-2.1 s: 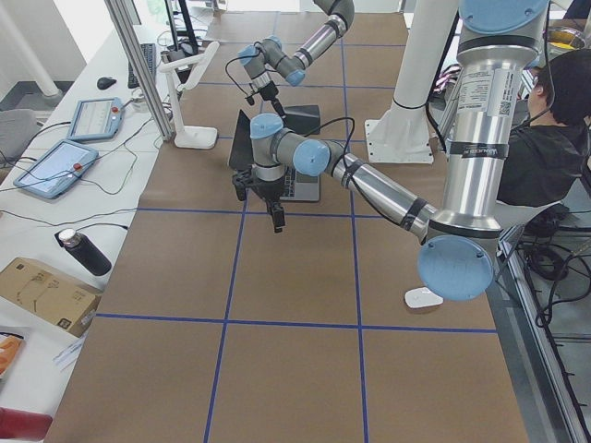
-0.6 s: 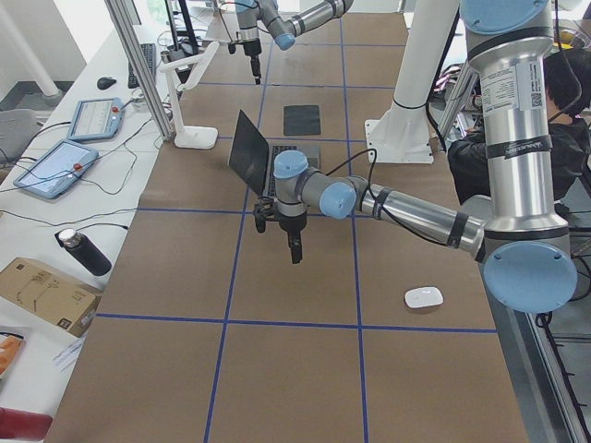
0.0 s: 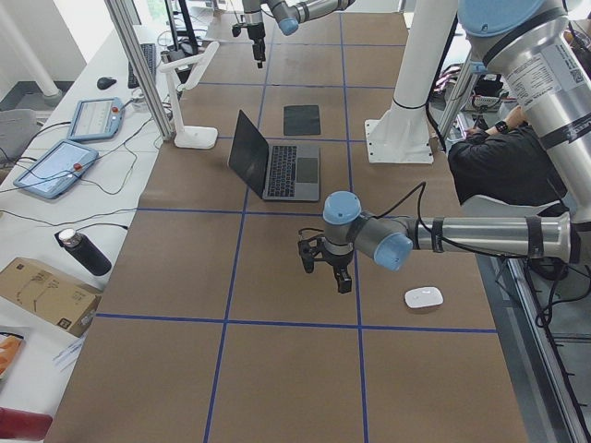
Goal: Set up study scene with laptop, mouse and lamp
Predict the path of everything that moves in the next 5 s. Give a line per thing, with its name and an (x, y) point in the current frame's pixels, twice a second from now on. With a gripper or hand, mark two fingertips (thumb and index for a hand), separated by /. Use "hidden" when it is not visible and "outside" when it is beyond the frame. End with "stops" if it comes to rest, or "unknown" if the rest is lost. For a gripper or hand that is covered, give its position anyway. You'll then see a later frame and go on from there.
seated person's hand: (482, 132)/(473, 130) (474, 124)/(467, 120) (470, 123)/(464, 118) (474, 132)/(467, 131) outside outside outside outside outside (475, 130)/(468, 132) outside
robot's left gripper: (339, 289)/(330, 263) (366, 300)/(356, 274) (383, 316)/(374, 288) (391, 315)/(382, 287) (400, 303)/(391, 278) (408, 300)/(398, 275) (412, 301)/(403, 276) (420, 300)/(412, 275) (425, 303)/(417, 277) (426, 306)/(418, 281) (427, 308)/(419, 283)
robot's right gripper: (261, 70)/(264, 64) (266, 67)/(269, 60) (268, 67)/(271, 59) (271, 67)/(273, 59) stops

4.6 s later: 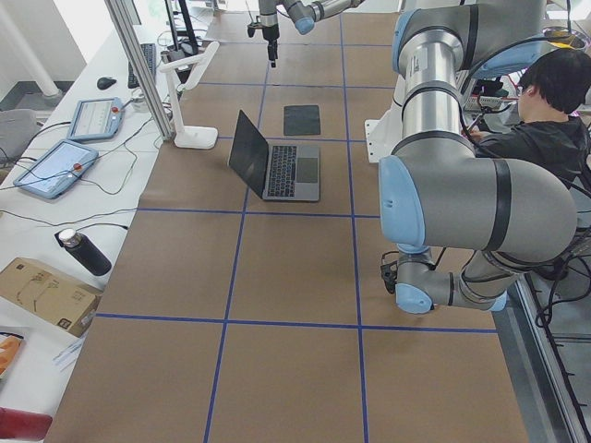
white computer mouse: hidden hidden hidden hidden hidden hidden hidden (408, 236) (395, 233) (375, 227) (356, 222)
seated person's hand: (475, 130)/(468, 132) outside outside outside outside (472, 127)/(464, 130) outside outside outside outside (468, 140)/(461, 145)
robot's left gripper: (426, 306)/(418, 282) (427, 308)/(419, 283) (429, 309)/(421, 284) (430, 306)/(424, 288) (431, 303)/(425, 287) (431, 291)/(426, 275) (429, 264)/(423, 247) (420, 246)/(414, 230) (404, 235)/(399, 218) (375, 224)/(371, 208) (361, 226)/(359, 210)

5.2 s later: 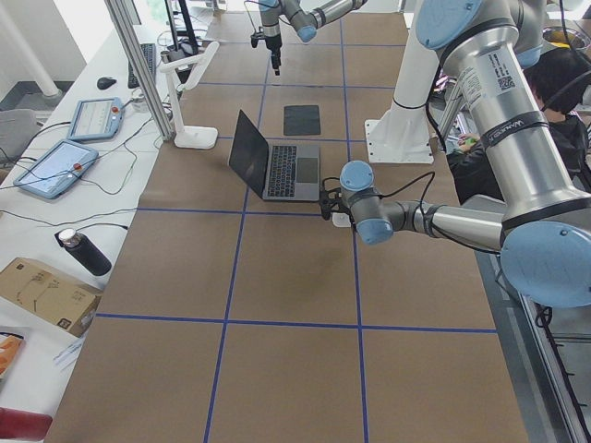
white computer mouse: (348, 220) (335, 193) (321, 166) (310, 142) (308, 129) (304, 122) (300, 117) (297, 112) (299, 115) stops
robot's left gripper: (353, 227)/(351, 211) (333, 215)/(331, 200) (315, 183)/(313, 169) (316, 150)/(313, 138) (314, 137)/(311, 126) (308, 126)/(305, 116) (304, 119)/(301, 110) (301, 119)/(300, 111) (303, 123)/(303, 116) stops
robot's right gripper: (279, 76)/(280, 67) (279, 76)/(280, 68) (278, 77)/(280, 68) (277, 74)/(279, 65) (274, 57)/(275, 48) (277, 41)/(277, 32) stops

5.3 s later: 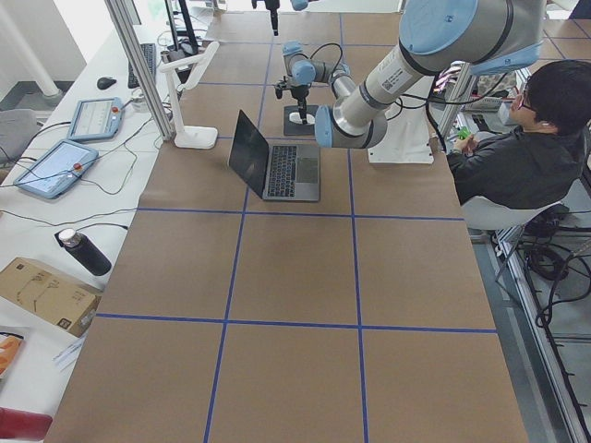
robot's left gripper: (305, 124)/(305, 117) (304, 125)/(304, 117) (304, 124)/(304, 114) (301, 118)/(301, 107) (299, 130)/(299, 116) (300, 163)/(305, 147) (273, 208)/(281, 190) (236, 275)/(248, 250) (242, 333)/(253, 300) (259, 327)/(263, 293) (269, 324)/(269, 290)
robot's right gripper: (278, 36)/(278, 27) (278, 36)/(278, 27) (278, 36)/(278, 27) (279, 36)/(279, 27) (279, 30)/(281, 22) (279, 27)/(280, 17) (280, 25)/(282, 16) (285, 22)/(288, 14) (294, 17)/(297, 10) (299, 15)/(302, 9) (301, 11)/(306, 5)

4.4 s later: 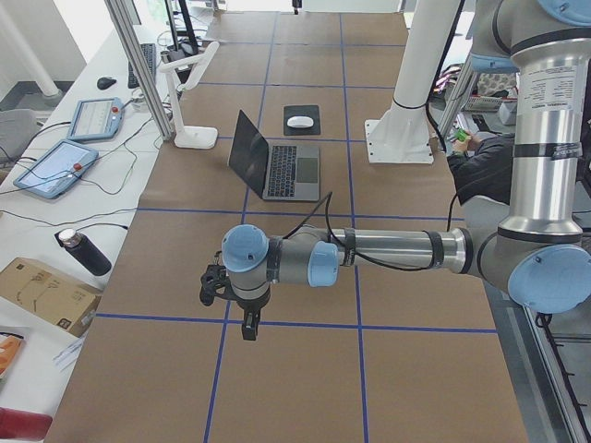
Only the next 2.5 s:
robot's left gripper: (253, 333)/(260, 299) (268, 322)/(269, 289) stops
robot's right gripper: (298, 15)/(301, 9) (300, 12)/(304, 6) (304, 7)/(309, 1) stops

